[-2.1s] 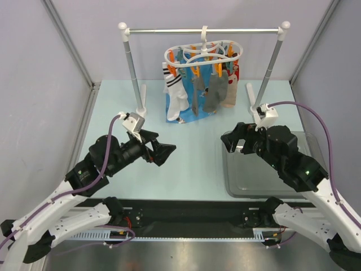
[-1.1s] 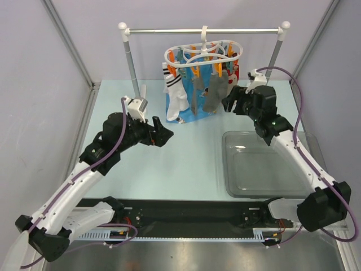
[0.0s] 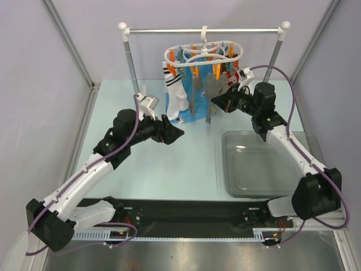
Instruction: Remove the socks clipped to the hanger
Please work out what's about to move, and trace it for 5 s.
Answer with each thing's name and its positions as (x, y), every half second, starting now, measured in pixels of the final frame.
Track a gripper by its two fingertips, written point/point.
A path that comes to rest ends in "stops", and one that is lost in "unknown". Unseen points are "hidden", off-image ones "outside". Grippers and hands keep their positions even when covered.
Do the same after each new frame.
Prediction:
gray sock: (213, 93) (208, 95) (207, 97) (208, 104) (210, 106) (211, 106) (210, 105) (210, 106) (209, 108) (206, 108) (201, 106)
beige and red reindeer sock: (229, 86) (227, 91) (226, 93) (227, 93) (227, 91) (228, 91) (227, 91) stops
robot's left gripper: (171, 126)/(183, 131) (196, 108)/(208, 116) (205, 108)/(209, 110) (212, 113)/(212, 113) (214, 115)/(214, 115) (217, 116)/(217, 116) (216, 115)/(216, 115) (210, 110)/(210, 110) (210, 108)/(210, 108) (206, 110)/(206, 110) (200, 111)/(200, 111)
robot's right gripper: (213, 99)/(213, 99) (210, 99)/(210, 99) (207, 99)/(207, 99) (216, 83)/(221, 84) (214, 69)/(217, 71) (216, 66)/(215, 68) (214, 73)/(216, 77) (220, 56)/(233, 60) (208, 73)/(222, 75) (215, 79)/(224, 84) (215, 71)/(215, 73)

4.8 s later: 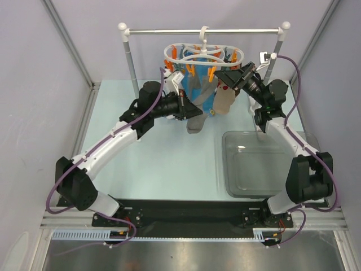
gray sock: (201, 106) (200, 106) (200, 107) (200, 106) (200, 106) (200, 105) (200, 104) (200, 103) (201, 102) (199, 98) (200, 99)
beige and red reindeer sock: (226, 93) (223, 91) (221, 91) (222, 90) (222, 89) (223, 87) (220, 86) (219, 86) (224, 88) (224, 92) (222, 93)
robot's right gripper: (216, 71)/(218, 73) (214, 72)/(212, 74) (209, 72)/(206, 77) (210, 68)/(206, 71) (211, 66)/(208, 70) (213, 63)/(208, 68) (212, 61)/(206, 67) (210, 59)/(204, 66) (217, 70)/(211, 78) (218, 70)/(224, 77) (205, 91)/(217, 96)

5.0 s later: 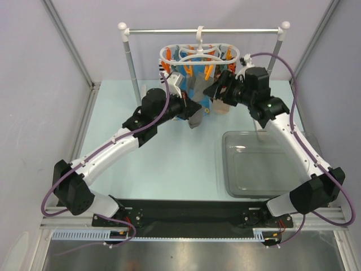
gray sock: (200, 99) (203, 103) (204, 102) (208, 98) (208, 98) (209, 97) (209, 97) (210, 98) (210, 99) (212, 100) (241, 126)
robot's left gripper: (201, 106)/(201, 106) (206, 109)/(206, 109) (206, 110)/(208, 111) (193, 65)/(203, 66) (205, 71)/(214, 72) (206, 69)/(215, 69) (211, 67)/(215, 67) (209, 68)/(218, 67) (210, 68)/(217, 67) (214, 65)/(214, 65) (215, 66)/(215, 66)
robot's right gripper: (205, 91)/(217, 96) (201, 98)/(210, 102) (200, 100)/(201, 100) (204, 98)/(204, 98) (207, 97)/(207, 97) (206, 96)/(206, 96) (206, 96)/(206, 96) (206, 97)/(206, 97) (206, 97)/(206, 97) (208, 99)/(208, 99) (247, 116)/(247, 116)

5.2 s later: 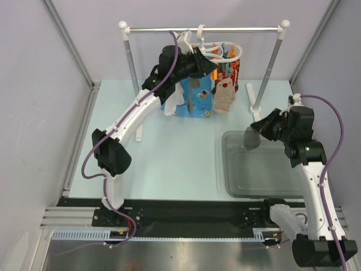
gray sock: (253, 137) (259, 174) stops
gray sock: (191, 92) (190, 93) (189, 95) (191, 94) (190, 94) (187, 97) (187, 98) (187, 102) (186, 103) stops
robot's left gripper: (214, 66)/(216, 65) (208, 73)/(218, 72) (189, 81)/(200, 81) (156, 92)/(167, 90) (159, 95)/(168, 94) (169, 84)/(178, 84) (179, 70)/(189, 69) (182, 70)/(194, 68) (183, 69)/(195, 67) (185, 71)/(197, 69) (187, 70)/(195, 68)
robot's right gripper: (253, 125)/(253, 125) (258, 148)/(270, 158) (239, 127)/(253, 133) (188, 114)/(202, 109) (188, 104)/(200, 100) (190, 98)/(190, 98) (189, 97)/(189, 97) (187, 104)/(187, 104) (186, 103)/(186, 103) (186, 104)/(186, 104) (187, 107)/(187, 107)

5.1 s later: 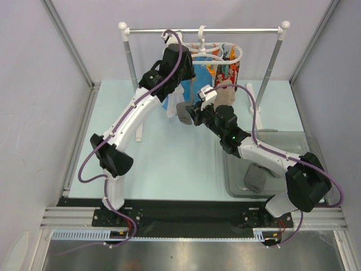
gray sock: (187, 106) (211, 119) (244, 136) (254, 159) (248, 174) stops
beige and red reindeer sock: (225, 91) (225, 92) (225, 92) (224, 92) (224, 93) (223, 92) (222, 90) (222, 92) (221, 93) (219, 96) (218, 99)
robot's left gripper: (188, 69)/(193, 68) (190, 68)/(194, 68) (184, 81)/(198, 80) (177, 89)/(192, 91) (176, 107)/(189, 113) (177, 114)/(189, 119) (179, 114)/(191, 117) (185, 113)/(197, 116) (201, 104)/(212, 111) (212, 106)/(214, 107) (217, 108)/(217, 108)
robot's right gripper: (187, 107)/(187, 107) (188, 108)/(188, 108) (224, 123)/(224, 123) (267, 151)/(270, 153) (255, 137)/(267, 145) (217, 98)/(233, 100) (219, 89)/(226, 90) (222, 90)/(223, 90) (218, 96)/(218, 96) (213, 100)/(217, 100) (228, 72)/(241, 75)

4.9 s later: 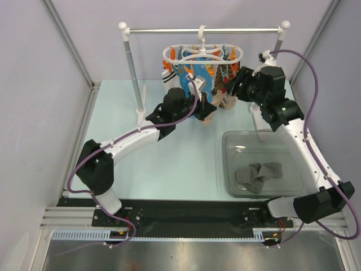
beige and red reindeer sock: (218, 99) (218, 100) (218, 100) (218, 101) (216, 109) (227, 136) (243, 154) (241, 167) (238, 169) stops
beige and red reindeer sock: (231, 90) (230, 91) (228, 91) (231, 91) (226, 92) (228, 93) (231, 90) (229, 93) (230, 92) (230, 92) (230, 97)
robot's left gripper: (216, 108)/(216, 108) (217, 107)/(217, 107) (218, 107)/(218, 107) (218, 107)/(218, 107) (215, 114)/(215, 114) (232, 134)/(232, 134) (251, 151)/(251, 151) (246, 160)/(257, 167) (218, 135)/(231, 141) (185, 128)/(199, 129) (190, 121)/(203, 124)
robot's right gripper: (225, 85)/(236, 88) (223, 65)/(236, 66) (216, 70)/(227, 69) (221, 71)/(223, 71) (222, 70)/(223, 70) (218, 71)/(224, 71) (230, 82)/(252, 84) (245, 87)/(267, 91) (237, 87)/(256, 90) (224, 89)/(239, 90) (232, 92)/(232, 92)

